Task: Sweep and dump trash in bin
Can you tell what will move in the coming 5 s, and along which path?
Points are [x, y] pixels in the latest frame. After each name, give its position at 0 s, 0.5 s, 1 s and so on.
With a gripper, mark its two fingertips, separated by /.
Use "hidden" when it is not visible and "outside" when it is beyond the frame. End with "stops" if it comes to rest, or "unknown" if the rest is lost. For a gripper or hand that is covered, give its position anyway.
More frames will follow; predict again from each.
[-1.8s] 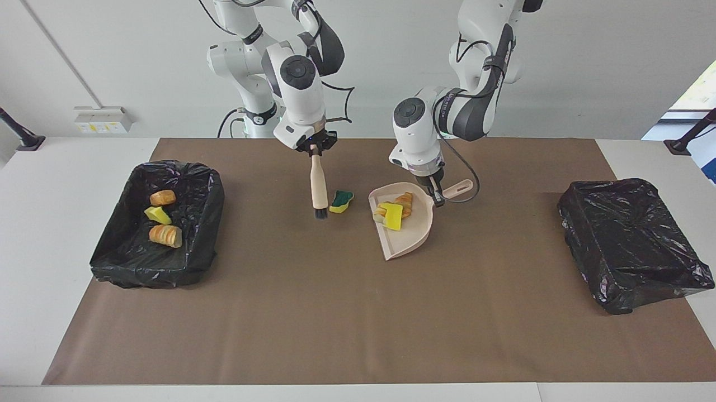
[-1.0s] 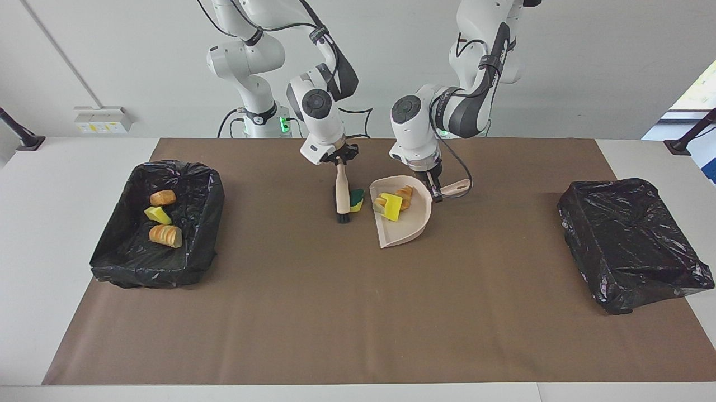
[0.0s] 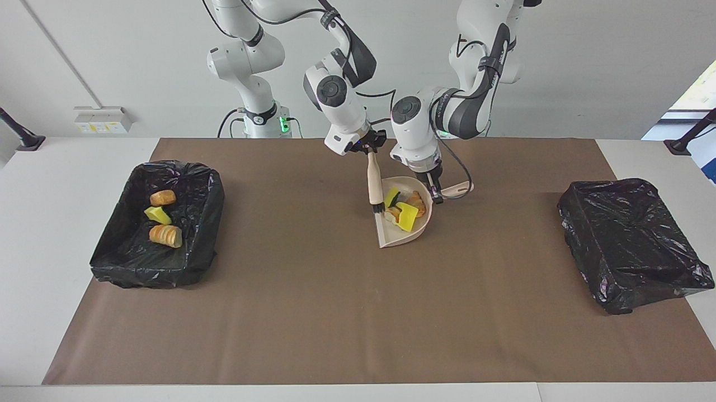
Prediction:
wooden-handled brush: [374, 180] [356, 172] [350, 169] [355, 168] [374, 166] stops
pale pink dustpan: [403, 209] [403, 209] [412, 208] [426, 203] [496, 181] [565, 169] [638, 184] [659, 214] [664, 215] [673, 204] [677, 188]
green and yellow sponge: [392, 198] [387, 200] [394, 199] [408, 193] [472, 168] [538, 155] [610, 170] [627, 199] [630, 202] [607, 195] [599, 194]
yellow sponge: [407, 216] [407, 216] [416, 215] [432, 210] [506, 188] [580, 174] [658, 188] [673, 220] [669, 226] [632, 241] [618, 247]
toy croissant: [416, 204] [416, 204] [424, 202] [438, 197] [506, 173] [575, 165] [650, 182] [666, 209] [672, 206] [640, 216] [630, 236]
small bread piece: [394, 214] [394, 214] [401, 213] [415, 208] [484, 187] [555, 175] [630, 190] [646, 219] [646, 221] [610, 214] [597, 208]
robot's left gripper: [436, 196]/[439, 203] [436, 196]/[439, 203] [447, 195]/[450, 202] [478, 178]/[481, 186] [540, 160]/[547, 168] [611, 140]/[622, 147] [683, 157]/[696, 164] [707, 195]/outside outside outside outside
robot's right gripper: [360, 150]/[368, 148] [337, 143]/[344, 141] [342, 139]/[350, 139] [361, 138]/[368, 138] [370, 144]/[377, 144] [367, 143]/[374, 143] [366, 145]/[373, 145] [360, 149]/[383, 148] [340, 152]/[370, 151] [308, 145]/[340, 145] [288, 145]/[322, 144]

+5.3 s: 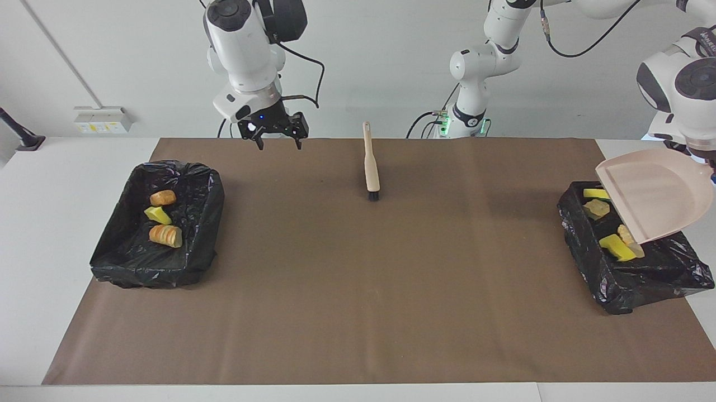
pale pink dustpan: [658, 192] [565, 209] [492, 223] [438, 242] [395, 261] [375, 267] stops
robot's left gripper: [715, 162]/outside [604, 185]/[612, 194] [509, 189]/[519, 196] [433, 202]/[444, 206] [392, 226]/[402, 228] [369, 229]/[379, 229] [367, 229]/[379, 230] [383, 224]/[412, 224] [446, 183]/[482, 179] [508, 148]/[546, 148] [546, 134]/[585, 136]
robot's right gripper: [267, 148]/[301, 147] [203, 151]/[240, 151] [166, 141]/[204, 143] [153, 138]/[190, 142] [152, 141]/[190, 145] [146, 148]/[184, 151] [144, 149]/[183, 152] [152, 150]/[191, 152] stops

